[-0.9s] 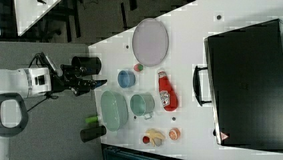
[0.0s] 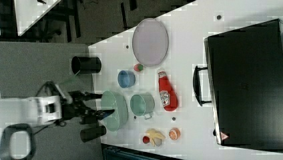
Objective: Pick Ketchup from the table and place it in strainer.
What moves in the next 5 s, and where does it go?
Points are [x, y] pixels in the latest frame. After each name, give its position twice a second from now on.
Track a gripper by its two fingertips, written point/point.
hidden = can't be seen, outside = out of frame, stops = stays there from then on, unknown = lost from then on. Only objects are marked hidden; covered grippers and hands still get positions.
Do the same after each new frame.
red ketchup bottle: [167, 91] [167, 91] [167, 91] [167, 91] [166, 91] [164, 90] [155, 91] [132, 97] [109, 102] [93, 107] [103, 111]
black robot gripper: [115, 110]/[103, 96] [136, 107]/[126, 100] [154, 103]/[145, 103] [165, 97]/[157, 97] [170, 94]/[162, 94] [168, 93]/[161, 93] [161, 94]/[154, 93] [137, 99]/[131, 98] [115, 105]/[109, 104] [98, 110]/[93, 109] [107, 113]/[102, 112]

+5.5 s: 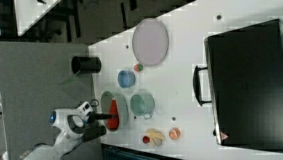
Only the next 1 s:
black robot gripper: [117, 116]/[111, 115] [93, 93]/[83, 91] [100, 86]/[88, 77]

